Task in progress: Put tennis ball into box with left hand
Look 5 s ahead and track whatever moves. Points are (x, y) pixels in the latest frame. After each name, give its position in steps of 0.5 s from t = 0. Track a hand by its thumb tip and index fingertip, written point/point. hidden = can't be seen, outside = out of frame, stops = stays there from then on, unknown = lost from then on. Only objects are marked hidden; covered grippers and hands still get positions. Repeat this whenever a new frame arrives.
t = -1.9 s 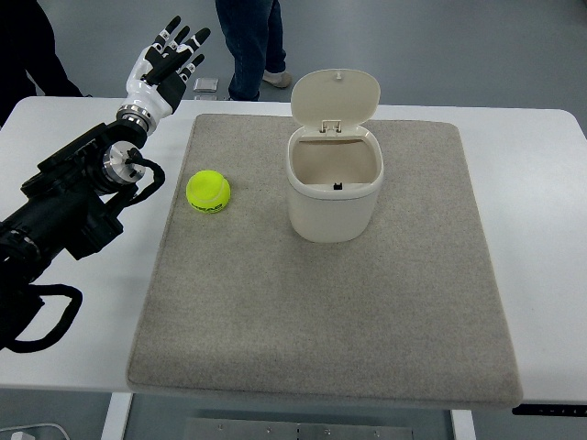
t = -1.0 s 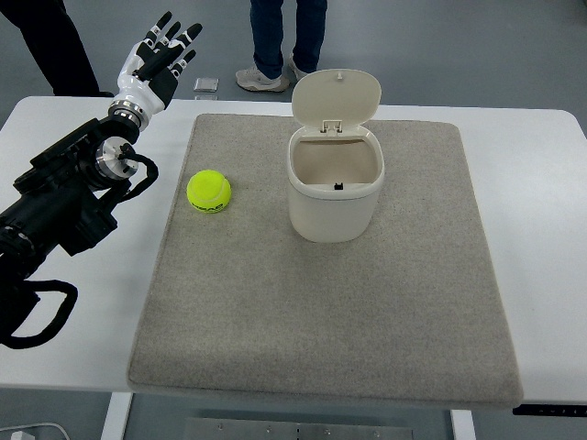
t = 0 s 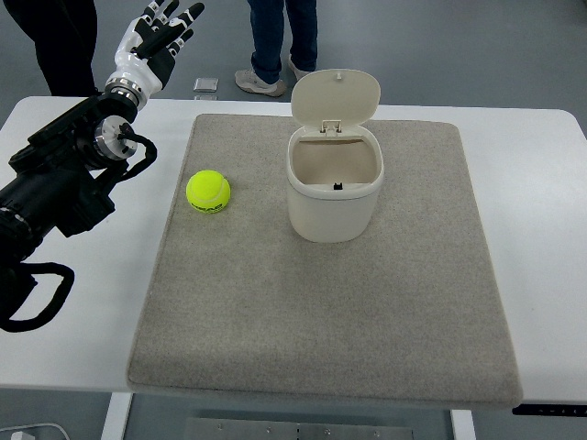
black and white robot hand: (201, 6)/(168, 0) (218, 47)/(194, 28) (236, 88)/(220, 55) (252, 128)/(243, 84) (252, 164)/(247, 115) (231, 189)/(224, 140) (227, 195)/(221, 145) (227, 200)/(221, 148) (230, 204)/(227, 149) (213, 203)/(208, 151) (218, 205)/(213, 153)

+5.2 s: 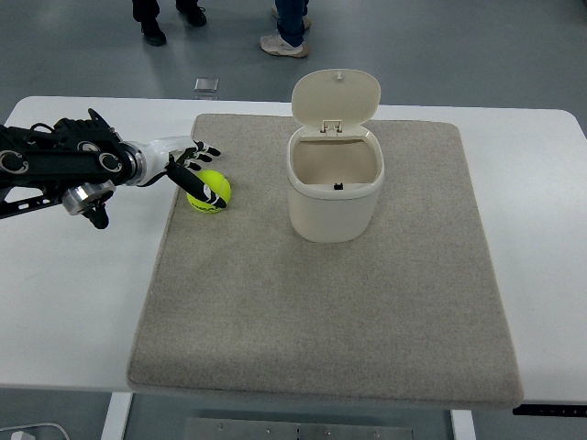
yellow tennis ball: (208, 192) (208, 192) (208, 192) (208, 192) (208, 192) (208, 192) (208, 192) (208, 192) (208, 192) (208, 194) (209, 206)
black and white robot hand: (225, 206)/(219, 154) (230, 213)/(225, 161) (221, 211)/(217, 160) (221, 212)/(217, 161) (231, 199)/(227, 147) (231, 207)/(227, 155) (226, 210)/(223, 158) (226, 210)/(223, 161) (227, 210)/(225, 165) (228, 210)/(227, 173) (232, 208)/(230, 192)

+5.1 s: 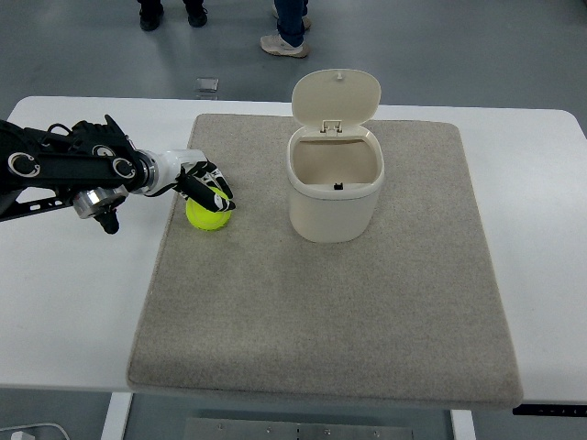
yellow tennis ball: (209, 208) (214, 204) hidden hidden hidden (325, 7) (371, 52) (366, 112) (353, 137) (340, 149) (329, 153)
black and white robot hand: (233, 207)/(231, 196) (238, 200)/(236, 191) outside outside outside outside (396, 21)/(395, 19) (394, 89)/(392, 82) (381, 116)/(379, 108) (367, 130)/(366, 122) (355, 135)/(354, 127)

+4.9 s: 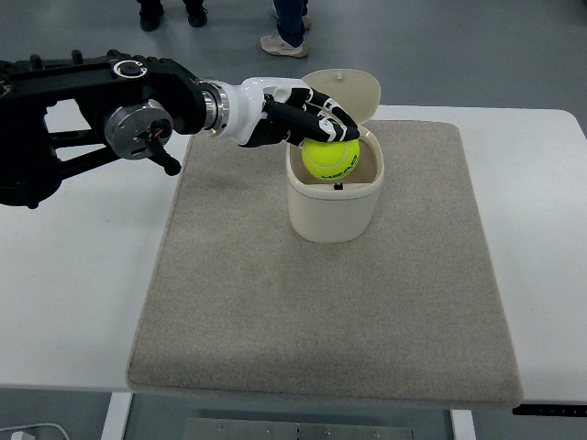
yellow tennis ball: (330, 153) (324, 153) (320, 151) (318, 144) (317, 139) (323, 157) (347, 189) stops
black and white robot hand: (357, 135)/(355, 126) (350, 135)/(349, 128) (346, 133)/(344, 126) (344, 126)/(341, 119) (342, 119)/(339, 112) (338, 120)/(342, 105) (356, 103)/(361, 87) (378, 56)/(386, 48) outside outside (160, 5)/(141, 0)

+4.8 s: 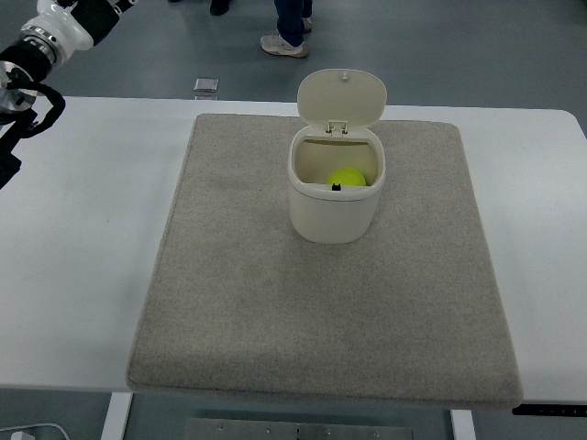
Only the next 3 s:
black and white robot hand: (131, 0)/(106, 0) (203, 12)/(193, 0) (185, 7)/(174, 0) (168, 2)/(156, 0) (159, 4)/(142, 4) stops

